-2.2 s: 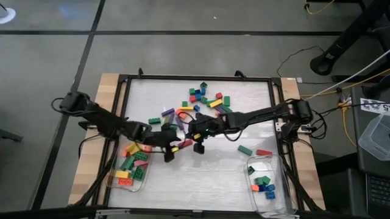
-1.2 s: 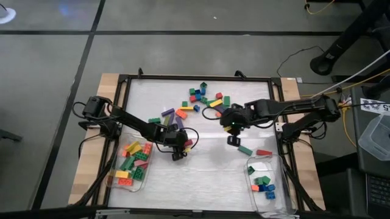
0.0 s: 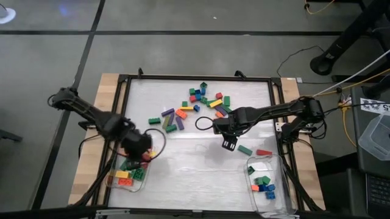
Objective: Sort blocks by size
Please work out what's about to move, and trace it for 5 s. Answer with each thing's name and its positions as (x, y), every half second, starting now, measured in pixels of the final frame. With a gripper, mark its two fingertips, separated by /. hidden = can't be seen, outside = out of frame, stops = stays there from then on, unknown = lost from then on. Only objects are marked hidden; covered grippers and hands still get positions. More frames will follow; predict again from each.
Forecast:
long red block: (143, 156) (134, 169) (131, 173) stops
long green studded brick: (154, 120) (154, 120) (154, 120) (154, 120) (154, 120) (154, 120) hidden hidden hidden hidden (133, 162)
robot's left gripper: (141, 156)/(141, 160) (133, 154)/(135, 161) (146, 139)/(146, 146) (154, 119)/(156, 126) (155, 116)/(156, 122) (156, 119)/(157, 124) (157, 116)/(157, 118) (138, 141)/(139, 144) (132, 152)/(133, 157) (134, 152)/(135, 158) (163, 142)/(163, 150)
robot's right gripper: (230, 138)/(233, 131) (231, 139)/(234, 132) (233, 139)/(236, 132) (233, 139)/(236, 132) (233, 139)/(235, 132) (232, 140)/(235, 133) (234, 146)/(236, 138) (245, 150)/(248, 143) (244, 153)/(247, 146) (242, 155)/(244, 150) (221, 158)/(221, 155)

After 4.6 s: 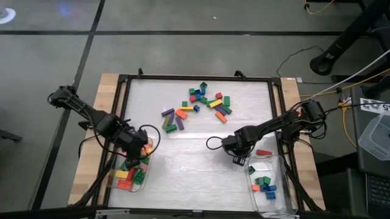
long teal block: hidden hidden hidden (184, 145) (183, 143) hidden hidden (141, 146) stops
robot's left gripper: (139, 151)/(140, 158) (165, 142)/(165, 149) (178, 145)/(178, 153) (188, 141)/(188, 148) (188, 142)/(188, 144) (152, 143)/(152, 145) (134, 143)/(136, 148) (162, 131)/(164, 137) (169, 118)/(171, 123) (168, 125)/(170, 130) (170, 124)/(171, 129)
robot's right gripper: (242, 155)/(243, 151) (213, 160)/(212, 158) (187, 155)/(187, 152) (182, 148)/(181, 146) (181, 147)/(181, 142) (185, 147)/(185, 136) (193, 139)/(194, 129) (196, 133)/(197, 124) (204, 129)/(207, 121) (210, 122)/(213, 114) (210, 121)/(214, 113)

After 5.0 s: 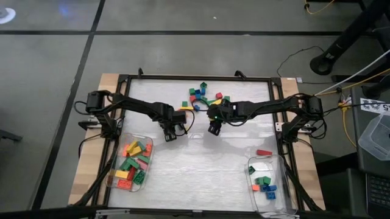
long orange block: hidden hidden hidden hidden hidden hidden (190, 129) (190, 134) (190, 139) (189, 139) hidden
robot's left gripper: (170, 124)/(171, 129) (172, 126)/(173, 128) (167, 125)/(168, 128) (140, 139)/(141, 143) (140, 144)/(141, 150) (161, 132)/(161, 139) (176, 131)/(175, 139) (185, 129)/(184, 136) (189, 134)/(187, 141) (188, 138)/(188, 140) (152, 153)/(152, 155)
robot's right gripper: (210, 121)/(214, 113) (213, 118)/(218, 112) (220, 118)/(225, 113) (221, 122)/(226, 117) (221, 123)/(224, 120) (208, 127)/(210, 125) (192, 133)/(193, 131) (193, 137)/(193, 135) (193, 143)/(192, 141) (192, 142)/(191, 138) (192, 139)/(192, 134)

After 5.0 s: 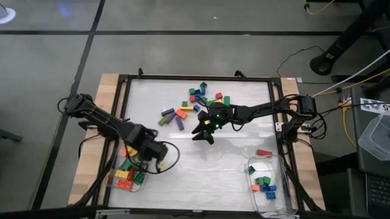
robot's left gripper: (152, 153)/(152, 155) (138, 147)/(138, 153) (149, 138)/(148, 145) (170, 113)/(171, 120) (167, 109)/(168, 115) (165, 109)/(166, 113) (165, 109)/(167, 113) (167, 110)/(168, 114) (169, 111)/(170, 112) (165, 112)/(165, 113) (139, 139)/(139, 140)
robot's right gripper: (192, 139)/(192, 134) (193, 140)/(194, 134) (193, 139)/(194, 133) (194, 139)/(194, 133) (194, 139)/(194, 133) (193, 138)/(194, 132) (193, 138)/(194, 132) (193, 138)/(194, 132) (194, 138)/(194, 132) (193, 135)/(194, 129) (192, 121)/(196, 115)

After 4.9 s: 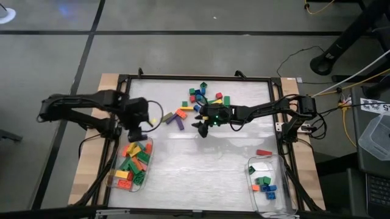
robot's left gripper: (141, 136)/(142, 137) (136, 145)/(136, 146) (137, 147)/(138, 148) (137, 148)/(138, 154) (137, 149)/(138, 154) (149, 145)/(149, 150) (165, 133)/(166, 138) (170, 125)/(172, 130) (176, 123)/(178, 128) stops
robot's right gripper: (192, 124)/(195, 118) (195, 112)/(199, 106) (196, 110)/(201, 105) (197, 110)/(202, 104) (195, 111)/(200, 106) (192, 113)/(194, 110) (199, 131)/(200, 129) (219, 151)/(220, 148) (240, 178)/(241, 173) (256, 191)/(257, 187) (268, 189)/(272, 182)

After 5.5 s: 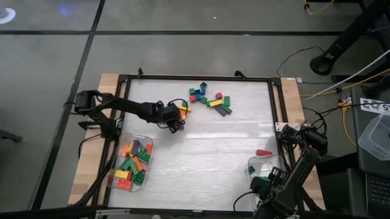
long green studded brick: (133, 167) (133, 167) (133, 167) (133, 167) (133, 167) (131, 178) (130, 181) stops
long yellow block: (216, 103) (216, 103) (216, 103) (216, 103) hidden hidden hidden hidden (196, 115) (185, 137) (185, 146)
robot's left gripper: (172, 115)/(175, 119) (172, 115)/(173, 117) (177, 116)/(178, 117) (156, 135)/(156, 137) (134, 152)/(135, 154) (134, 152)/(135, 158) (134, 153)/(136, 160) (138, 149)/(139, 155) (154, 133)/(155, 140) (173, 141)/(172, 147) (180, 145)/(178, 150)
robot's right gripper: (268, 189)/(272, 180) (266, 191)/(270, 181) (238, 167)/(242, 156) (220, 129)/(220, 120) (214, 110)/(215, 101) (212, 107)/(212, 99) (215, 106)/(215, 99) (211, 103)/(212, 100) (195, 119)/(195, 115) (182, 144)/(181, 139) (185, 151)/(183, 146)

